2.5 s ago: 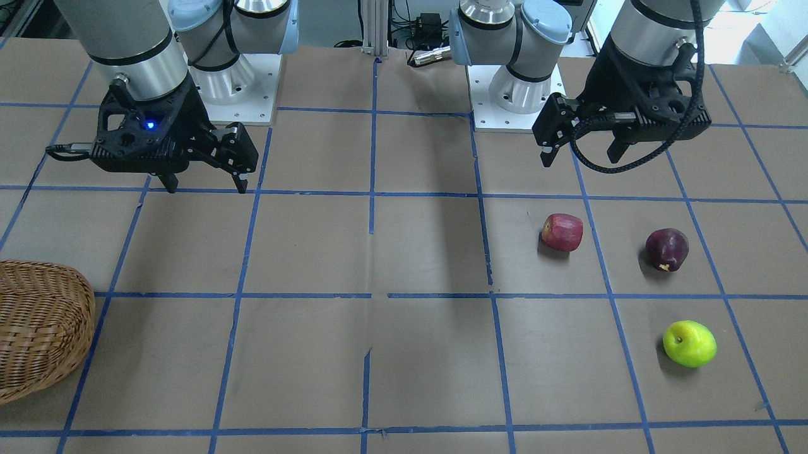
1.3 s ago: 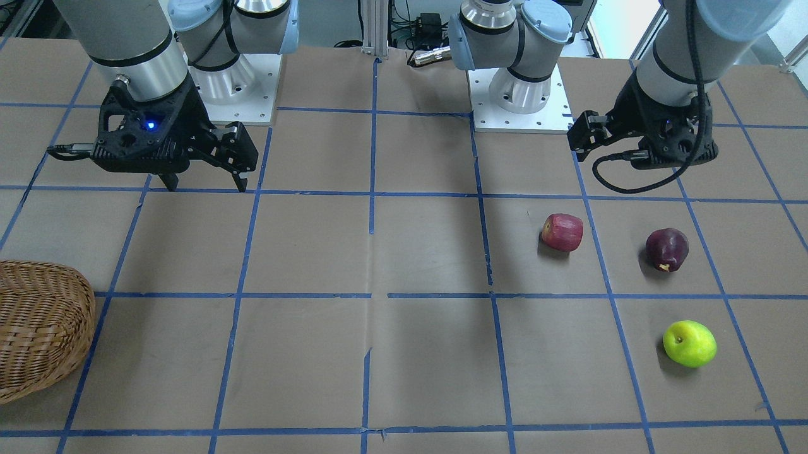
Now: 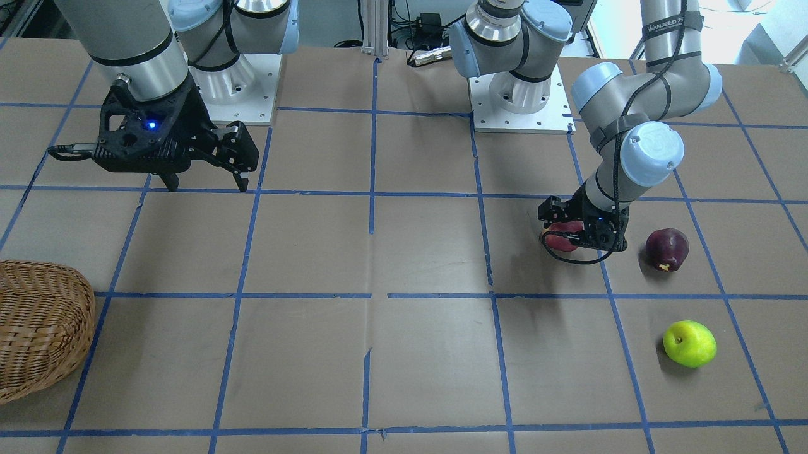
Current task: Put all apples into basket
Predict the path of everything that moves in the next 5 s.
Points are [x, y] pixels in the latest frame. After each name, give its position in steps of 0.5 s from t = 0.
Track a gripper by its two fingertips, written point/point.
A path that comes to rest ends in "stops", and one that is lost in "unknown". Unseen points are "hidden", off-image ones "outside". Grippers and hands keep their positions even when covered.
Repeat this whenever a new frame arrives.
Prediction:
red apple: [562, 232] [565, 236] [554, 241] [460, 253] [404, 264] [383, 274] [364, 283] stops
robot's left gripper: [588, 231]/[546, 225] [583, 231]/[544, 229] [574, 238]/[544, 237] [482, 249]/[451, 249] [402, 258]/[370, 257] [391, 264]/[352, 262] [466, 272]/[416, 271] [627, 253]/[578, 263] [713, 236]/[670, 244] [707, 239]/[667, 245] [692, 244]/[654, 249]
robot's right gripper: [243, 188]/[180, 188] [243, 189]/[180, 188] [244, 188]/[181, 188] [243, 188]/[180, 188] [243, 188]/[180, 188] [244, 188]/[181, 187] [256, 208]/[195, 207] [351, 263]/[299, 260] [385, 275]/[337, 270] [388, 281]/[343, 277] [384, 284]/[349, 281]

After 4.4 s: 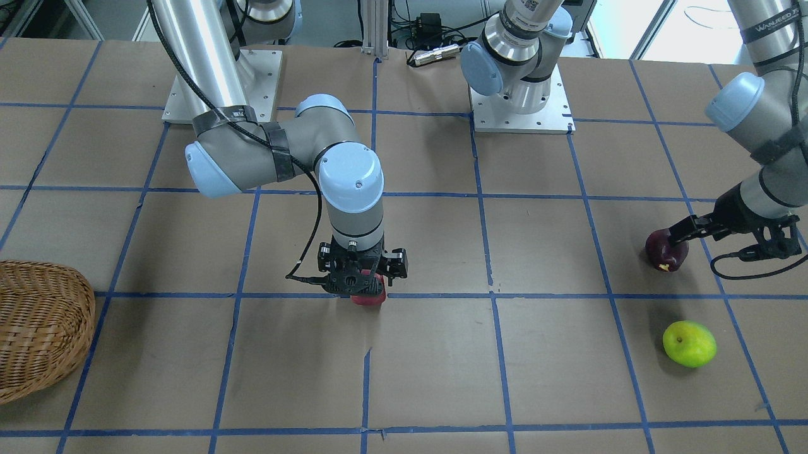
red apple: [366, 286] [365, 288] [346, 292] [213, 305] [93, 316] [6, 323] hidden [0, 328] [0, 330] [0, 327] [0, 314]
dark purple apple: [667, 250] [667, 250] [666, 250] [665, 251] [663, 249] [641, 252] [541, 278] [444, 296] [383, 303] [366, 304] [362, 303]
robot's left gripper: [710, 238]/[670, 244] [694, 244]/[656, 248] [686, 246]/[649, 251] [681, 245]/[644, 249] [675, 243]/[644, 245] [666, 241]/[631, 242] [571, 264]/[534, 265] [448, 283]/[409, 286] [396, 283]/[358, 287] [399, 286]/[352, 291] [538, 293]/[487, 298]
robot's right gripper: [388, 280]/[342, 276] [385, 284]/[346, 280] [374, 288]/[340, 286] [252, 303]/[214, 299] [100, 306]/[57, 310] [7, 316]/outside outside outside outside [86, 286]/[26, 296] [211, 280]/[154, 280]

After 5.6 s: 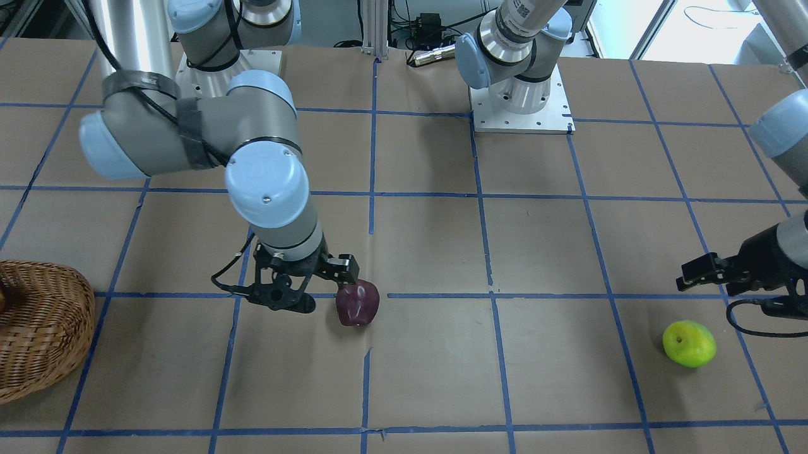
dark purple apple: [357, 303] [357, 303] [357, 303] [352, 306] [310, 310] [181, 309] [90, 310] [56, 314] [22, 317] [13, 318] [13, 318]
green apple: [689, 343] [689, 343] [689, 343] [690, 344] [681, 346] [647, 346] [587, 339] [490, 318] [393, 298] [369, 292] [370, 291]
robot's left gripper: [722, 292]/[676, 287] [732, 320]/[689, 311] [717, 336]/[677, 326] [711, 339]/[672, 329] [709, 341]/[678, 333] [684, 344]/[650, 336] [563, 322]/[529, 323] [434, 292]/[396, 297] [384, 275]/[347, 281] [417, 288]/[368, 291] [506, 271]/[451, 269]
robot's right gripper: [337, 282]/[287, 273] [381, 295]/[334, 285] [382, 300]/[338, 291] [379, 301]/[337, 293] [350, 305]/[308, 298] [198, 301]/[150, 300] [66, 283]/[15, 290] [51, 276]/outside [53, 275]/outside [104, 275]/[48, 284] [227, 280]/[176, 282]

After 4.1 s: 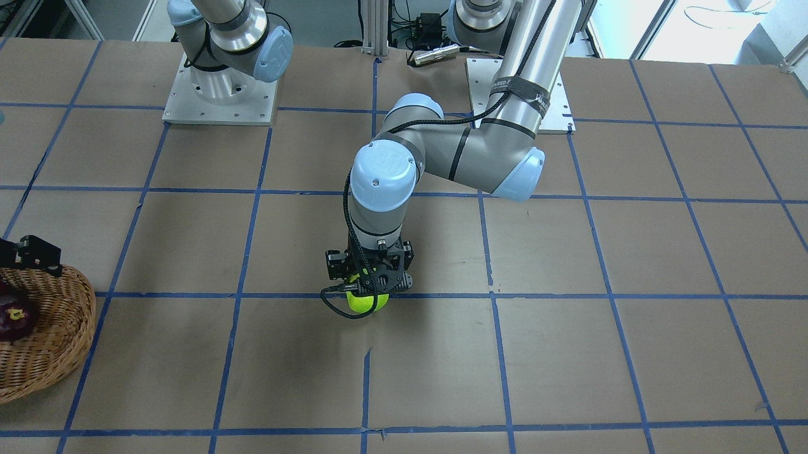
green apple: [367, 293] [369, 292] [370, 291] [370, 291] [372, 291] [374, 291] [352, 294] [296, 300] [219, 303] [83, 296] [32, 295]
robot's left gripper: [384, 277]/[348, 282] [433, 289]/[382, 291] [537, 260]/[481, 257] [589, 202]/[529, 197] [588, 179]/[528, 177] [589, 164]/[527, 162] [586, 158]/[525, 158] [587, 158]/[526, 158] [601, 148]/[538, 149] [599, 146]/[537, 148] [592, 164]/[530, 165]
robot's right gripper: [59, 273]/[2, 282] [132, 274]/[76, 282] [260, 282]/[210, 281] [345, 277]/[297, 271] [387, 285]/[341, 275] [393, 293]/[349, 283] [398, 293]/[355, 286] [372, 298]/[335, 293] [233, 301]/[190, 300] [84, 287]/[37, 295] [57, 286]/[11, 294]

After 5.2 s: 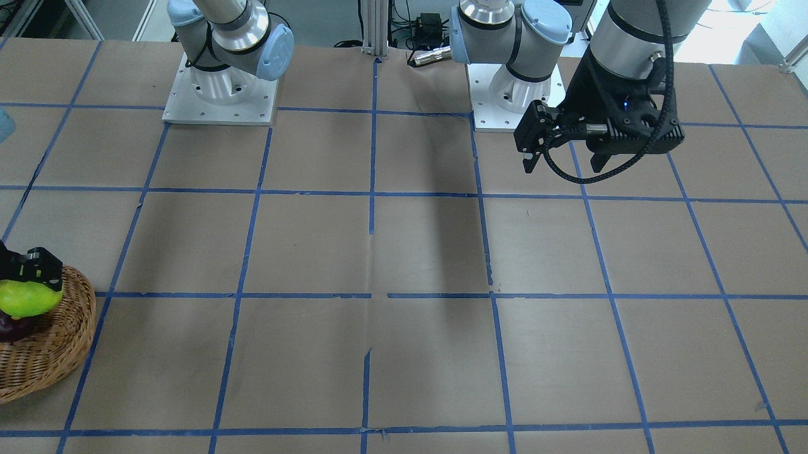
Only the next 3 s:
green apple: [29, 295] [38, 298] [48, 302] [54, 304] stops
robot's left gripper: [591, 168]/[529, 169] [593, 168]/[531, 168] [594, 163]/[532, 163] [595, 158]/[533, 158] [593, 141]/[531, 142] [587, 131]/[527, 131] [590, 130]/[529, 130]
robot's right gripper: [57, 287]/[10, 296] [62, 284]/[3, 295] [87, 243]/[24, 250] [198, 189]/[134, 184] [235, 166]/[173, 158] [245, 167]/[184, 162] [237, 167]/[175, 161]

